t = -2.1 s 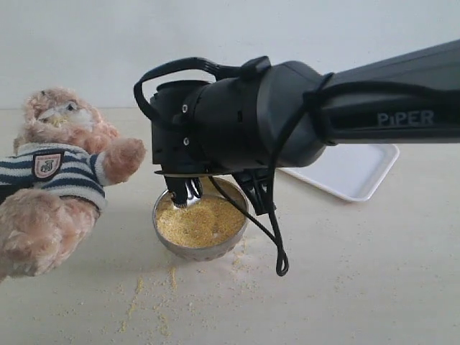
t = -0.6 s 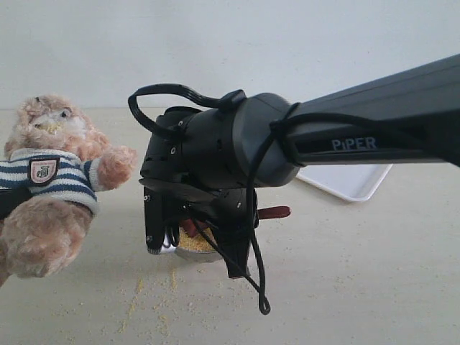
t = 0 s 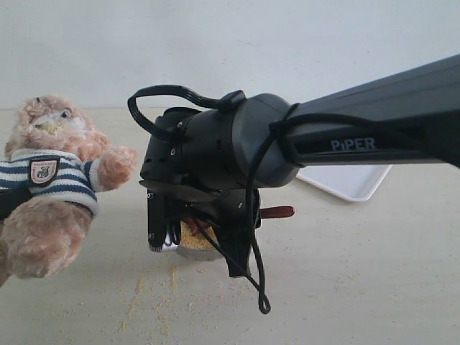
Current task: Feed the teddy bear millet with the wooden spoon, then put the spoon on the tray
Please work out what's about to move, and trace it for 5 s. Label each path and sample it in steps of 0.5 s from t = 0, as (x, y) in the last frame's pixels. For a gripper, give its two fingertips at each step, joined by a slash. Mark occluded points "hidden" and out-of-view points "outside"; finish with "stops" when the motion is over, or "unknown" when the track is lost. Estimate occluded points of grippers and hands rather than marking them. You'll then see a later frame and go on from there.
teddy bear in striped sweater: (52, 187) (52, 187) (52, 187) (52, 187) (55, 198) (60, 225) (68, 248) (77, 265) stops
dark red wooden spoon: (230, 218) (239, 215) (246, 203) (252, 192) (256, 193) (264, 189) (225, 168) (157, 155) (130, 172) (131, 170) hidden
robot's left gripper: (31, 209)/(36, 196) (31, 209)/(36, 196) (31, 209)/(36, 196) (31, 209)/(36, 196) (32, 210)/(36, 197) (38, 226)/(44, 214) (52, 274)/(59, 262) (58, 295)/(65, 283) stops
robot's right gripper: (250, 225)/(249, 215) (258, 221)/(256, 210) (262, 212)/(261, 201) (275, 186)/(273, 176) (264, 205)/(263, 195) (296, 190)/(297, 180) (279, 215)/(282, 204) (172, 179)/(178, 170) (159, 195)/(163, 184) (162, 183)/(163, 171) (170, 183)/(168, 172)

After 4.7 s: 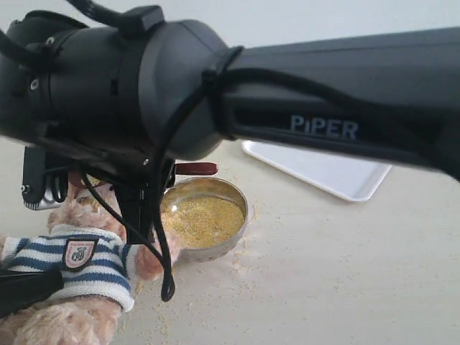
teddy bear in striped sweater: (78, 267) (78, 267) (78, 267) (78, 267) (78, 267) (76, 263) (70, 251) (65, 239) (61, 227) (58, 220) (57, 224)
dark red wooden spoon: (133, 172) hidden hidden hidden hidden (171, 147) (302, 74) (405, 21) (390, 45) (372, 69) (351, 111)
robot's left gripper: (61, 295)/(67, 283) (61, 294)/(67, 282) (61, 294)/(67, 282) (60, 292)/(66, 281) (59, 292)/(65, 280) (60, 291)/(65, 277) (56, 277)/(61, 264) (53, 259)/(58, 248) (44, 229)/(49, 220) (42, 233)/(48, 224) (40, 237)/(47, 228)
robot's right gripper: (166, 180)/(166, 168) (168, 177)/(166, 165) (169, 176)/(168, 164) (156, 174)/(154, 162) (154, 174)/(153, 161) (142, 193)/(142, 180) (246, 35)/(253, 20) (408, 28)/(419, 24) (403, 76)/(413, 72) (374, 99)/(383, 96) (350, 132)/(357, 130)

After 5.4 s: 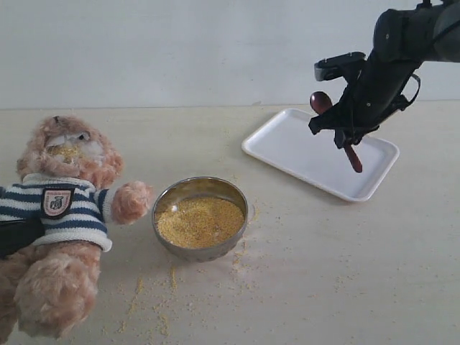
teddy bear in striped sweater: (57, 224) (59, 230) (60, 233) (60, 232) (60, 229) stops
dark red wooden spoon: (334, 128) (332, 145) (331, 155) stops
robot's left gripper: (40, 237)/(47, 228) (47, 252)/(53, 241) (49, 251)/(55, 239) (50, 248)/(55, 236) (50, 248)/(55, 236) stops
robot's right gripper: (336, 147)/(343, 145) (335, 168)/(342, 166) (331, 167)/(345, 163) (360, 112)/(361, 111) (424, 46)/(425, 46) outside outside outside outside outside outside

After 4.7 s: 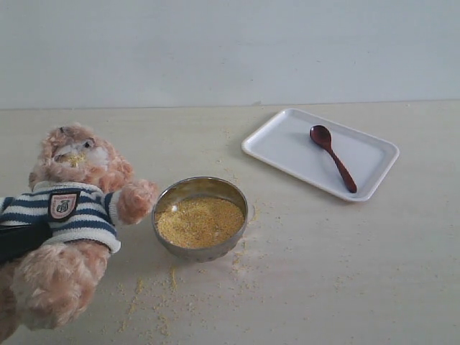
teddy bear in striped sweater: (60, 226) (60, 226) (60, 226) (60, 226) (59, 220) (56, 216) (67, 231) (69, 240) (78, 244) stops
robot's left gripper: (52, 245)/(56, 233) (52, 245)/(56, 233) (52, 245)/(56, 233) (52, 245)/(56, 233) (52, 245)/(56, 233) (38, 232)/(45, 222) (66, 236)/(73, 229) (56, 241)/(66, 236) (48, 243)/(75, 233) (45, 243)/(80, 229) (43, 236)/(79, 220)

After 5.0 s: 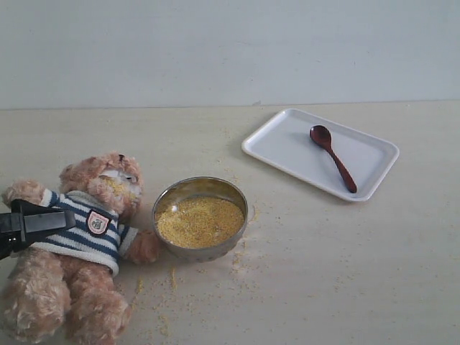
robot's left gripper: (43, 236)/(79, 220) (13, 210)/(51, 185) outside outside outside outside outside outside outside outside outside

